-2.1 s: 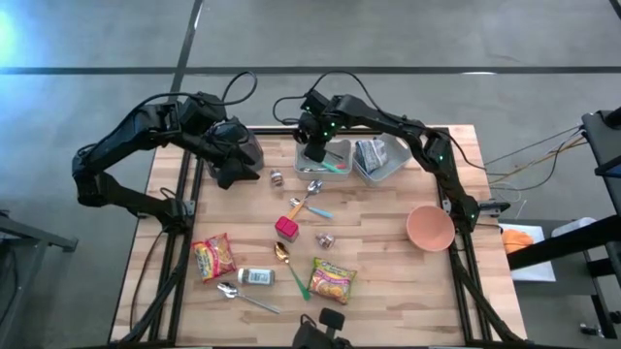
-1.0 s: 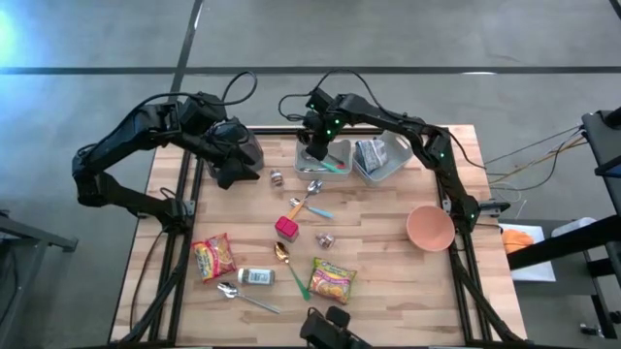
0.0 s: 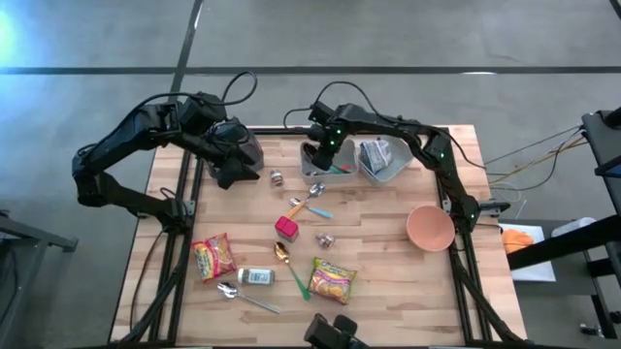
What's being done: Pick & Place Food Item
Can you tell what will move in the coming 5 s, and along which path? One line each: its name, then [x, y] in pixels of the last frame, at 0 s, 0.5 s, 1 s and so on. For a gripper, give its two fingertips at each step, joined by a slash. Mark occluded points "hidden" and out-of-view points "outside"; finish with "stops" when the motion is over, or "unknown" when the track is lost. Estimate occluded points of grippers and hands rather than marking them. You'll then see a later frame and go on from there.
robot's left gripper: [254, 164]/[258, 178] [254, 164]/[258, 178] [254, 164]/[258, 178] [254, 164]/[258, 178] [260, 158]/[264, 172] [269, 150]/[273, 164] [273, 162]/[279, 175] [263, 168]/[269, 181] [247, 168]/[251, 183] stops
robot's right gripper: [321, 160]/[322, 159] [319, 162]/[321, 159] [317, 164]/[321, 156] [323, 164]/[327, 156] [338, 176]/[342, 166] [359, 216]/[365, 207] [341, 242]/[343, 232] [322, 260]/[318, 249] [315, 263]/[311, 253] [318, 265]/[314, 255] [318, 271]/[313, 260]

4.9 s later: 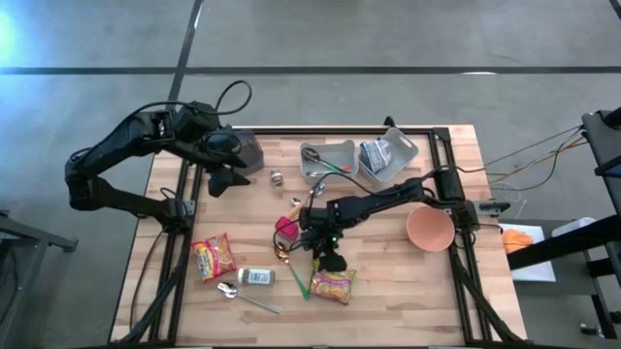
green noodle packet: [332, 281] [331, 280] [330, 278] [329, 278] [325, 272] [321, 257] [317, 242] [316, 228] [317, 227] [323, 231] [328, 235]
robot's right gripper: [318, 271]/[314, 260] [315, 271]/[312, 262] [315, 266]/[315, 264] [315, 265]/[315, 264] [314, 256]/[313, 256] [317, 243]/[317, 242] [317, 231]/[317, 231] [318, 223]/[318, 222] [323, 223]/[323, 222] [332, 227]/[332, 227] [337, 217]/[339, 214]

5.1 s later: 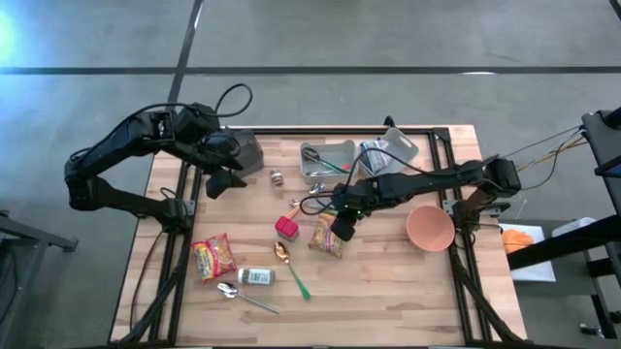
green noodle packet: [329, 236] [328, 234] [328, 234] [327, 234] [325, 236] [322, 238] [330, 215] [350, 196] [366, 177] [375, 157] [384, 138]
robot's right gripper: [338, 218]/[342, 212] [336, 223]/[349, 214] [337, 222]/[347, 216] [341, 222]/[346, 219] [346, 222]/[346, 222] [334, 223]/[334, 223] [332, 203]/[332, 202] [346, 181]/[346, 180] [373, 156]/[374, 155] [391, 134]/[391, 134] [390, 124]/[390, 124]

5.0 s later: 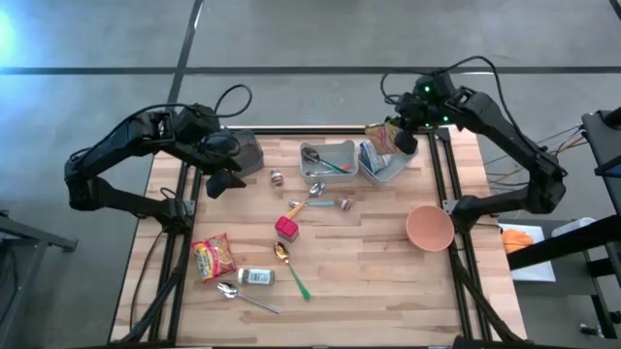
green noodle packet: [384, 138] [384, 152] [383, 162] stops
robot's left gripper: [241, 170]/[245, 185] [240, 166]/[246, 181] [241, 163]/[248, 177] [242, 162]/[249, 176] [242, 162]/[250, 176] [243, 160]/[251, 173] [243, 160]/[251, 173] [243, 160]/[251, 173] [244, 160]/[252, 172] [248, 165]/[257, 178] [230, 198]/[240, 210]
robot's right gripper: [390, 124]/[390, 124] [387, 136]/[387, 136] [382, 148]/[382, 148] [376, 149]/[376, 148] [380, 146]/[380, 146] [379, 148]/[379, 148] [378, 144]/[378, 144] [376, 148]/[379, 143] [378, 145]/[383, 137] [377, 143]/[381, 135] [366, 163]/[369, 152]

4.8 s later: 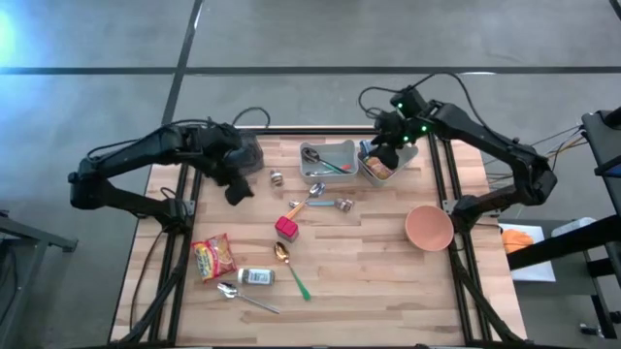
pink noodle packet: [213, 257] [213, 257] [213, 257] [213, 257] [213, 257] [213, 259] [213, 260] [214, 258] [214, 257] [229, 243] [250, 212]
robot's left gripper: [245, 183]/[253, 196] [217, 214]/[230, 224] [209, 221]/[223, 230] [216, 228]/[225, 235] [220, 235]/[227, 243] [222, 240]/[229, 247] [223, 242]/[230, 249] [226, 244]/[229, 246] [231, 243]/[231, 243] [241, 228]/[241, 228] [251, 193]/[251, 193]
robot's right gripper: [367, 155]/[370, 145] [366, 169]/[369, 159] [367, 173]/[370, 163] [367, 173]/[370, 163] [367, 173]/[370, 163] [367, 173]/[370, 163] [367, 173]/[370, 163] [367, 173]/[370, 163] [367, 173]/[370, 163] [356, 172]/[357, 163] [330, 181]/[331, 169]

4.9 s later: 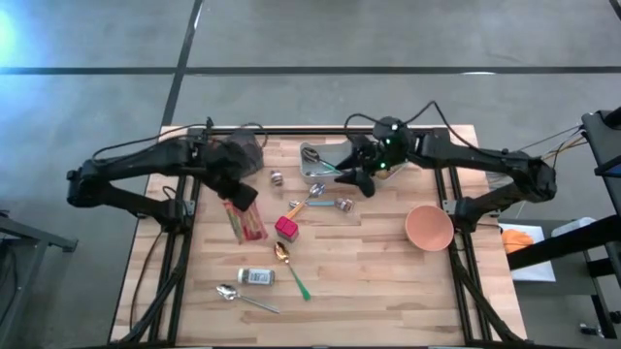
pink noodle packet: [245, 220] [269, 179] [284, 162] [296, 157] [309, 142] [314, 138] stops
robot's left gripper: [249, 201]/[249, 201] [261, 153]/[261, 153] [273, 146]/[273, 146] [285, 144]/[285, 144] [294, 122]/[294, 122] stops
robot's right gripper: [334, 180]/[335, 169] [321, 183]/[325, 170] [318, 173]/[324, 159] [316, 173]/[326, 154] [316, 165]/[329, 141] [312, 156]/[326, 130] [305, 151]/[316, 131] [309, 145]/[314, 136] stops

